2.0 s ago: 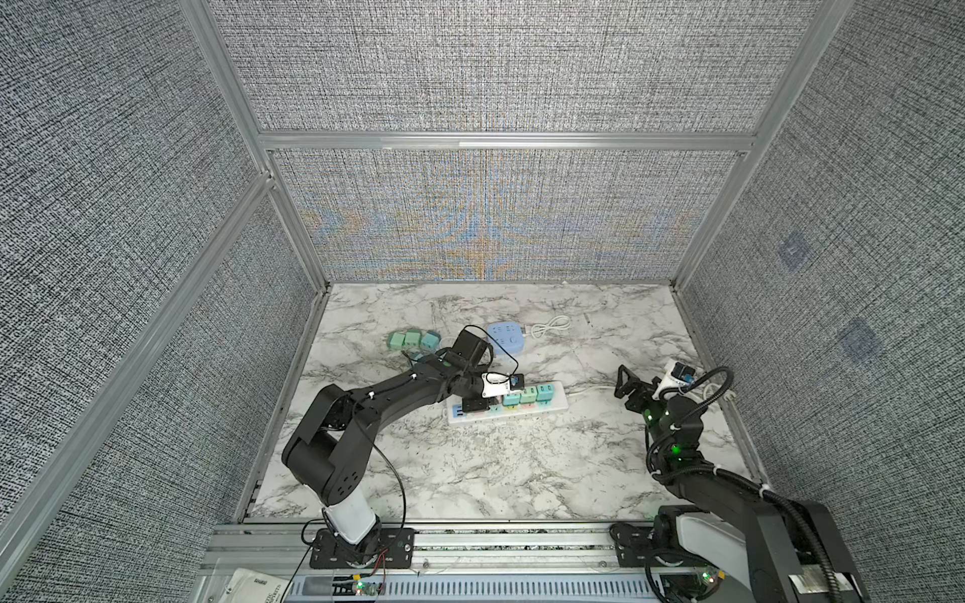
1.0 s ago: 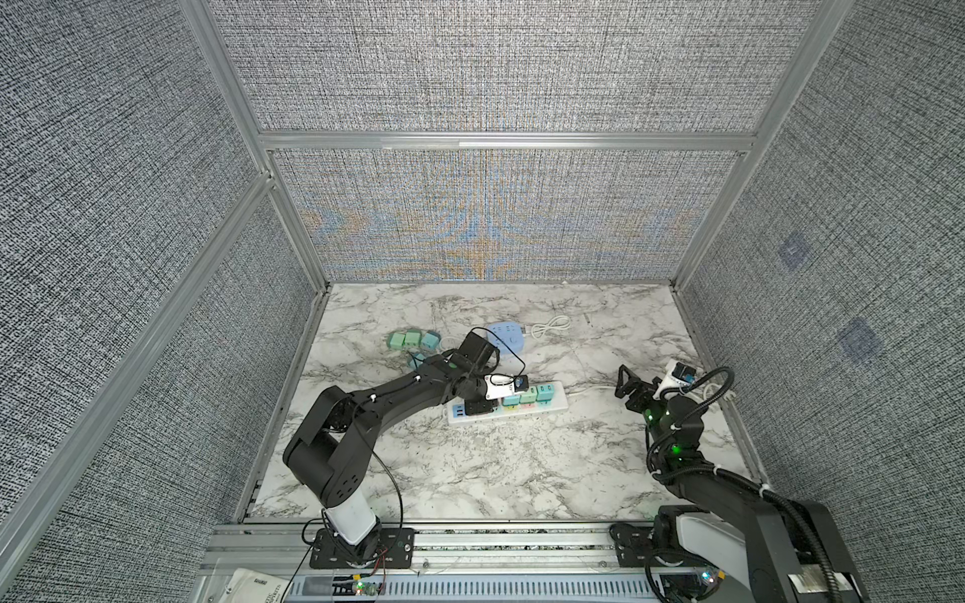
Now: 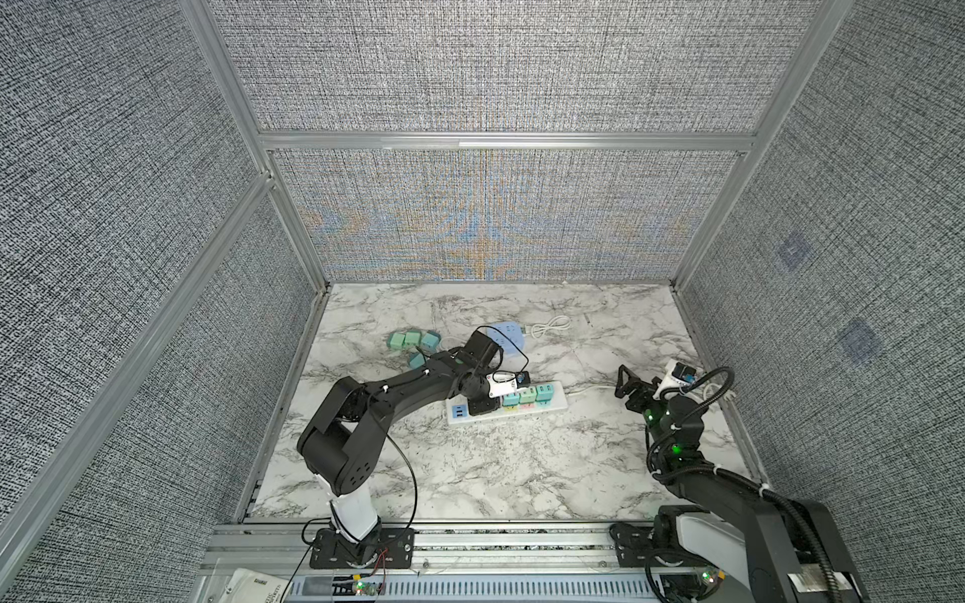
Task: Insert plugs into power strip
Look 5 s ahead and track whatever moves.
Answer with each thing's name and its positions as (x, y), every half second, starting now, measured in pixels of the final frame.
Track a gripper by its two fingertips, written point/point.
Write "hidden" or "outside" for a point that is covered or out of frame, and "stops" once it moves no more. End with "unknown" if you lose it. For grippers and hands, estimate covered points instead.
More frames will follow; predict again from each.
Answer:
left gripper: (496, 392)/(499, 406) (496, 392)/(499, 406) (490, 384)/(493, 419) (442, 303)/(484, 332) (412, 332)/(449, 332) (403, 334)/(436, 331) (393, 336)/(422, 329) (379, 340)/(404, 331) (358, 347)/(375, 341) (384, 332)/(398, 343) (415, 323)/(429, 338)
right gripper: (615, 393)/(623, 365) (615, 393)/(623, 365) (615, 393)/(623, 365) (615, 393)/(623, 365) (614, 392)/(620, 365) (578, 372)/(580, 346) (543, 352)/(540, 327) (502, 335)/(496, 311) (453, 331)/(446, 308) (451, 342)/(442, 320) (505, 360)/(492, 331)

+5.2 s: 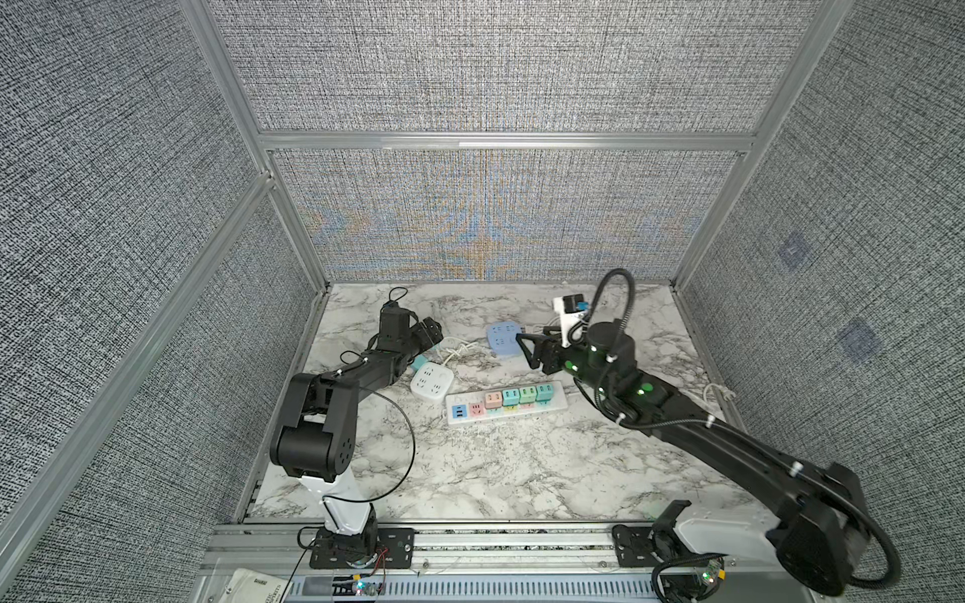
left gripper: (428, 320)/(442, 335) (434, 322)/(454, 333) (436, 328)/(456, 335) (434, 333)/(451, 337) (438, 342)/(452, 344) (454, 356)/(467, 358) (479, 424)/(492, 429) (509, 455)/(523, 462) (528, 460)/(542, 467) (500, 433)/(517, 437) (451, 405)/(476, 403)
right gripper: (532, 368)/(517, 335) (564, 393)/(539, 352) (568, 400)/(543, 358) (568, 395)/(547, 355) (574, 392)/(557, 354) (588, 390)/(578, 353) (595, 411)/(584, 374) (597, 428)/(587, 393) (599, 439)/(587, 404) (577, 455)/(564, 424) (537, 470)/(529, 447)

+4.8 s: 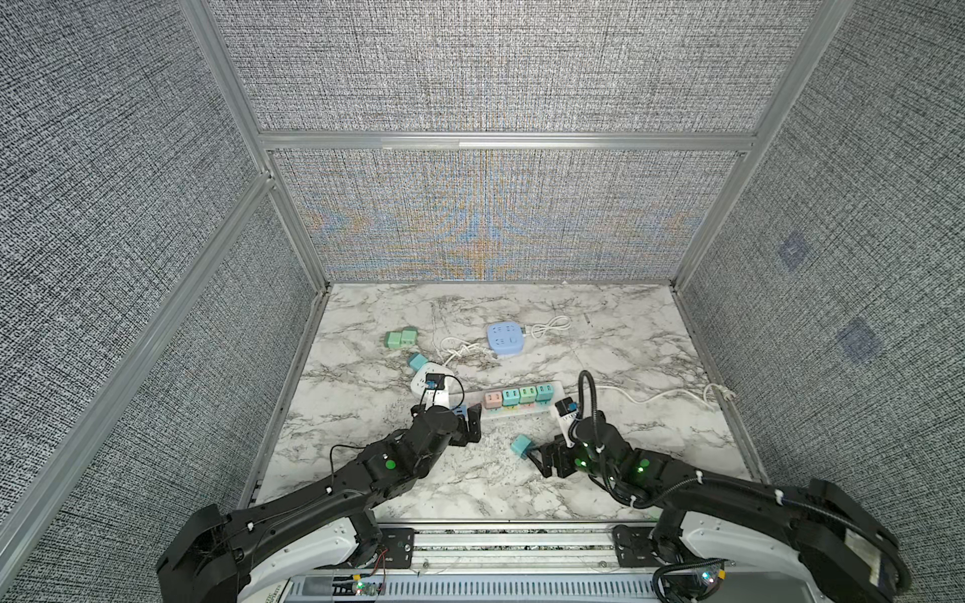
teal plug: (522, 445) (521, 445) (519, 444) (529, 436) (533, 428) (527, 423) (523, 415) hidden hidden hidden hidden
left gripper: (455, 406)/(480, 404) (444, 404)/(471, 402) (437, 403)/(465, 401) (461, 404)/(490, 407) (515, 409)/(528, 424) (528, 415)/(529, 431) (522, 405)/(526, 416) (496, 401)/(495, 417) (469, 398)/(464, 418) (463, 403)/(462, 420) (459, 406)/(461, 421)
right gripper: (544, 475)/(529, 449) (526, 461)/(528, 443) (511, 450)/(527, 437) (520, 442)/(537, 430) (526, 436)/(541, 423) (524, 436)/(535, 415) (523, 437)/(544, 399) (566, 429)/(581, 391) (609, 421)/(618, 383) (605, 422)/(612, 385) (602, 424)/(608, 387)

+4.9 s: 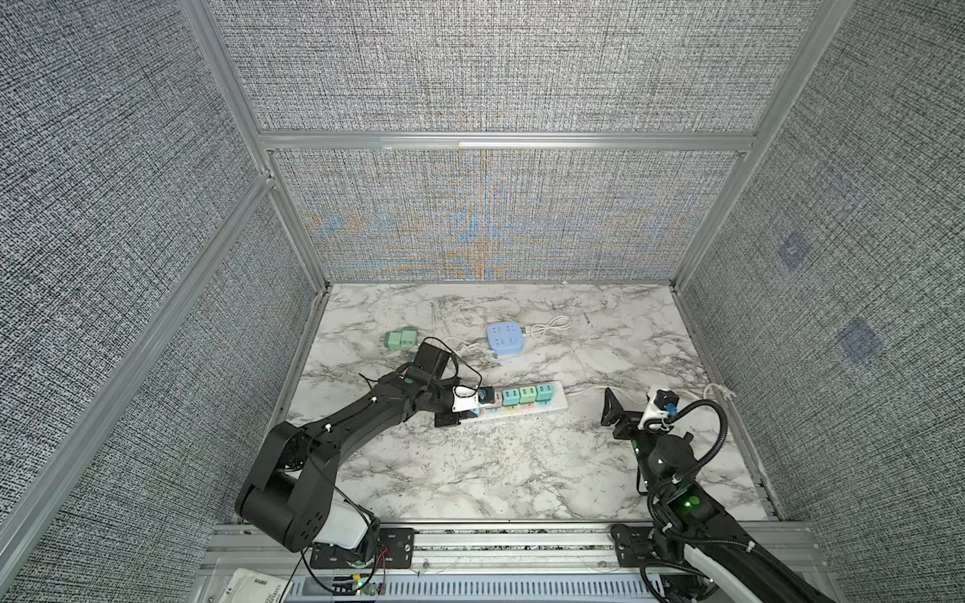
left gripper: (458, 407)/(460, 422) (464, 402)/(467, 417) (469, 397)/(474, 411) (475, 392)/(481, 406) stops

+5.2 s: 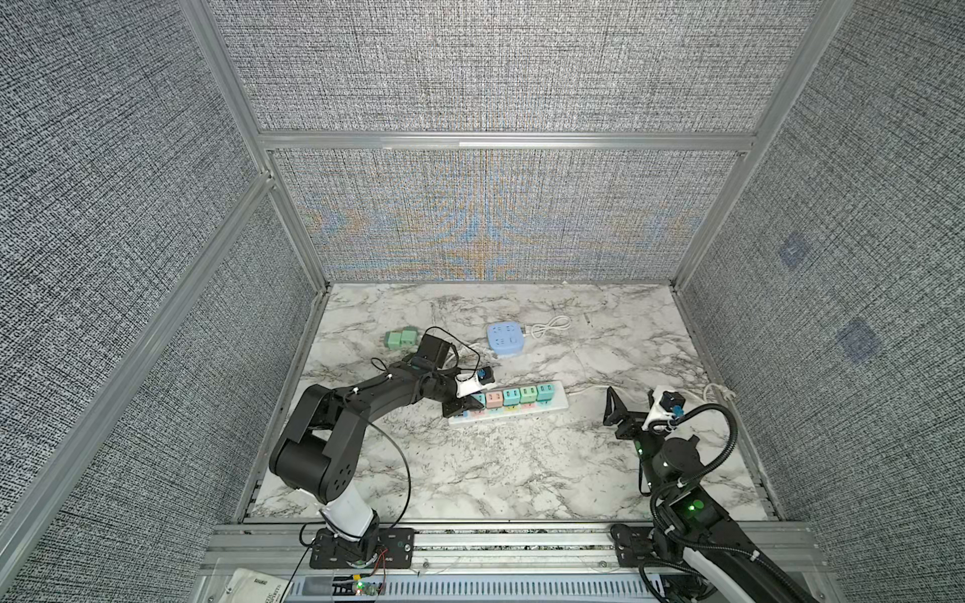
long white power strip: (508, 403) (511, 401) (511, 401) (512, 401) (514, 401) (545, 397) (572, 400) (585, 406) stops
pink plug: (495, 398) (498, 398) (498, 398) (498, 398) (501, 397) (534, 394) (565, 397) (586, 404) stops
teal plug: (477, 399) (480, 399) (480, 399) (480, 399) (483, 398) (518, 397) (554, 407) (578, 416) stops
left gripper: (478, 392)/(482, 406) (473, 370)/(485, 388) (439, 327)/(465, 347) (417, 378)/(436, 375) (454, 382)/(468, 394) (499, 382)/(509, 400) (540, 392)/(547, 410) (572, 393)/(571, 416) (516, 358)/(527, 366) (482, 305)/(500, 304) (500, 297)/(511, 305)
right gripper: (603, 424)/(609, 386) (603, 424)/(609, 386) (601, 423)/(605, 387) (599, 423)/(596, 389) (594, 437)/(586, 407) (599, 437)/(593, 406) (607, 431)/(604, 398) (614, 421)/(611, 387) (591, 396)/(585, 366) (555, 362)/(548, 338) (544, 350)/(539, 329)

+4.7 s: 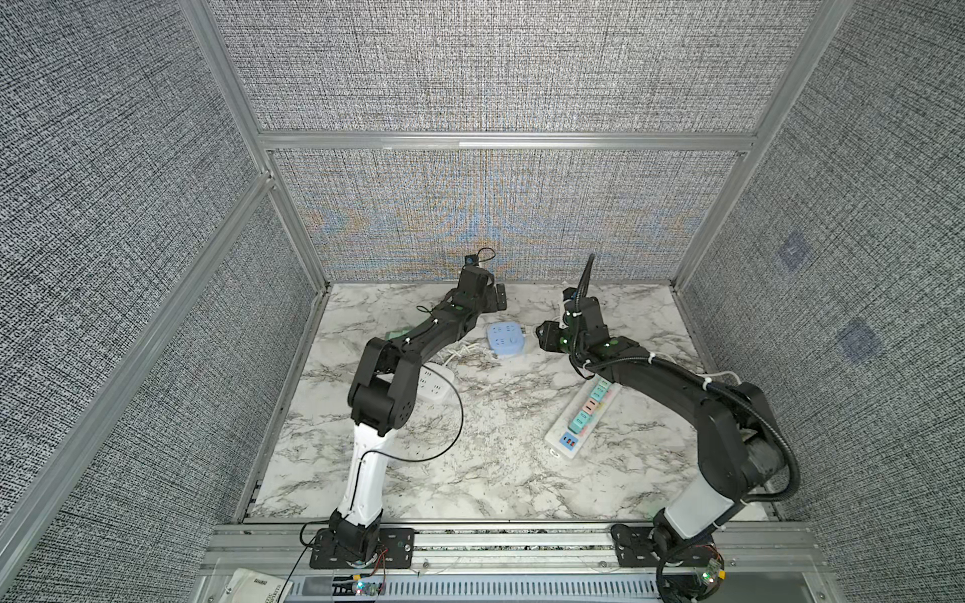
blue square power strip: (505, 338) (506, 339) (513, 346) (524, 355) (529, 361) (522, 371) (512, 393) (509, 406) (506, 416) (505, 415) (504, 424)
left gripper: (488, 285)/(504, 285) (508, 305)/(515, 318) (519, 323)/(524, 341) (527, 339)/(530, 358) (532, 351)/(531, 371) (530, 360)/(526, 381) (530, 391)/(517, 415) (505, 379)/(514, 401) (469, 359)/(500, 375) (413, 328)/(444, 321) (415, 334)/(440, 330)
right gripper: (543, 348)/(537, 326) (545, 350)/(540, 331) (547, 354)/(543, 335) (548, 352)/(545, 334) (541, 348)/(540, 330) (525, 356)/(526, 338) (510, 377)/(512, 358) (510, 385)/(511, 364) (510, 389)/(509, 368) (504, 387)/(498, 366) (496, 409)/(490, 387)

